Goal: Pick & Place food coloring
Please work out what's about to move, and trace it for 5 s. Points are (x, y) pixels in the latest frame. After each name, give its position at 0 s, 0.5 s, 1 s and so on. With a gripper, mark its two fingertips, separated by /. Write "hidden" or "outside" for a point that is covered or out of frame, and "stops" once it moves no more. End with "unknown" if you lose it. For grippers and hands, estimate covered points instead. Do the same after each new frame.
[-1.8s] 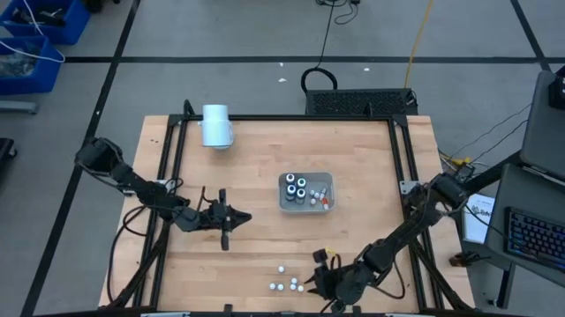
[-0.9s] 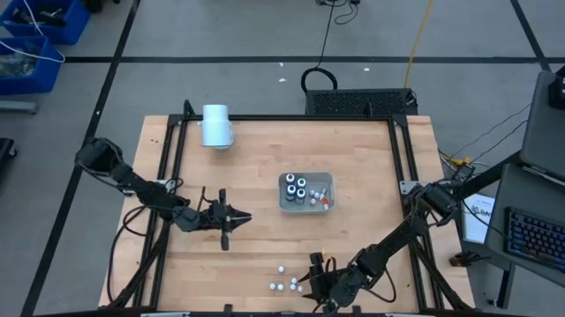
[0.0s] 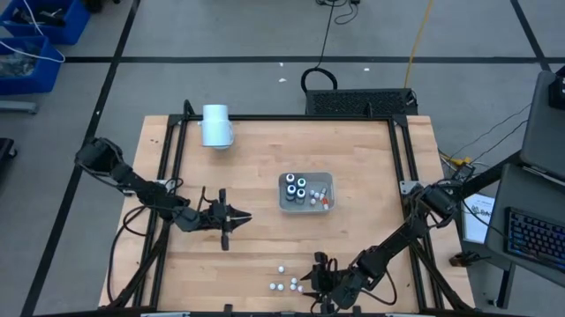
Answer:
small white-capped food coloring bottle: (300, 288) (300, 288) (300, 288) (300, 287) (304, 283) (312, 285) stops
robot's right gripper: (302, 293)/(301, 280) (301, 295)/(300, 283) (299, 292)/(298, 280) (299, 290)/(298, 281) (301, 287)/(301, 284) (312, 289)/(311, 286) stops

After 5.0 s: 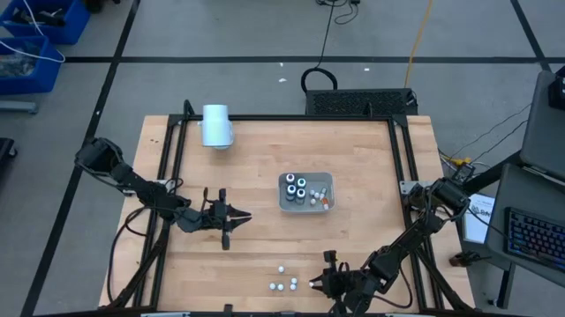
small white-capped food coloring bottle: (313, 284) (315, 283) (315, 252) (314, 221) (314, 196) (314, 196) (315, 194) (316, 193) (317, 191) (322, 184) (319, 183)
robot's left gripper: (253, 215)/(253, 219) (253, 215)/(253, 219) (253, 215)/(253, 218) (253, 212)/(254, 215) (254, 211)/(254, 214) (255, 206)/(255, 209) (254, 209)/(255, 212) (254, 208)/(255, 211) (254, 205)/(254, 208) (254, 205)/(254, 208) (254, 201)/(255, 204)
robot's right gripper: (311, 286)/(311, 283) (314, 285)/(314, 281) (320, 269)/(319, 266) (314, 216)/(315, 213) (311, 196)/(312, 194) (311, 195)/(312, 193) (313, 194)/(314, 191) (314, 193)/(315, 190) (315, 187)/(316, 184) (320, 180)/(322, 178) (321, 184)/(322, 181)

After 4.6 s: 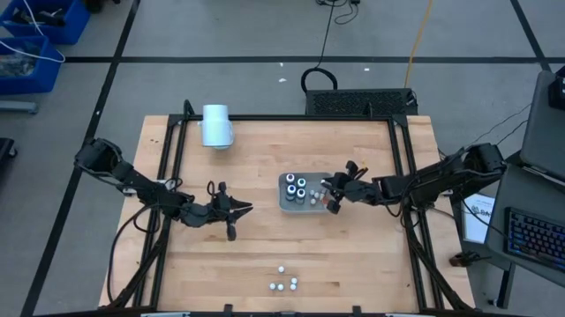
small white-capped food coloring bottle: (323, 182) (318, 183) (314, 184) (311, 185) (310, 187) (310, 186) (309, 188) (310, 187) (311, 188) (312, 188) hidden
robot's right gripper: (321, 181)/(322, 179) (320, 183)/(321, 181) (313, 186)/(314, 183) (313, 181)/(315, 179) (313, 184)/(314, 182) (313, 184)/(314, 182) (316, 185)/(317, 183) (317, 182)/(318, 180) (316, 183)/(318, 180) (313, 183)/(314, 181) (308, 183)/(309, 181)

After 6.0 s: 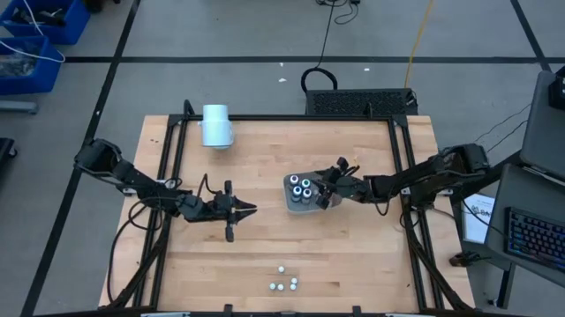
robot's left gripper: (258, 207)/(258, 211) (258, 208)/(258, 211) (258, 220)/(257, 223) (269, 230)/(269, 233) (284, 250)/(284, 250) (286, 267)/(287, 277) (284, 261)/(287, 278) (282, 261)/(284, 277) (281, 261)/(283, 276) (283, 265)/(284, 273) (283, 266)/(283, 272)
robot's right gripper: (310, 179)/(314, 172) (325, 187)/(326, 182) (334, 234)/(334, 234) (342, 233)/(342, 233) (346, 220)/(346, 220) stops

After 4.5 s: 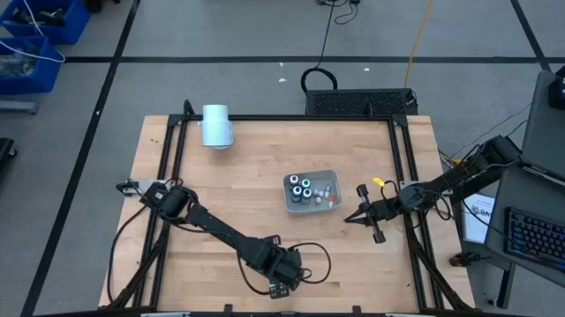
robot's left gripper: (283, 265)/(284, 273) (283, 266)/(283, 272) (283, 261)/(283, 265) (321, 205)/(321, 209) (325, 181)/(326, 184) (329, 177)/(329, 181) (328, 179)/(328, 182) (326, 182)/(326, 186) (326, 182)/(326, 186) (327, 178)/(327, 182) (328, 177)/(329, 181)
robot's right gripper: (345, 221)/(345, 221) (345, 221)/(345, 221) (345, 221)/(345, 221) (344, 217)/(344, 217) (345, 212)/(345, 212) stops

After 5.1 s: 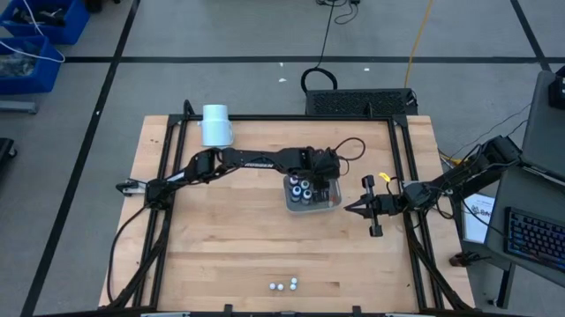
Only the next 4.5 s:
robot's left gripper: (329, 177)/(329, 183) (316, 181)/(317, 192) (262, 281)/(262, 282) (274, 281)/(273, 290) (275, 274)/(274, 293) (276, 276)/(274, 293) (277, 279)/(275, 292) (275, 287)/(275, 291) (272, 282)/(271, 287) (302, 225)/(302, 231)

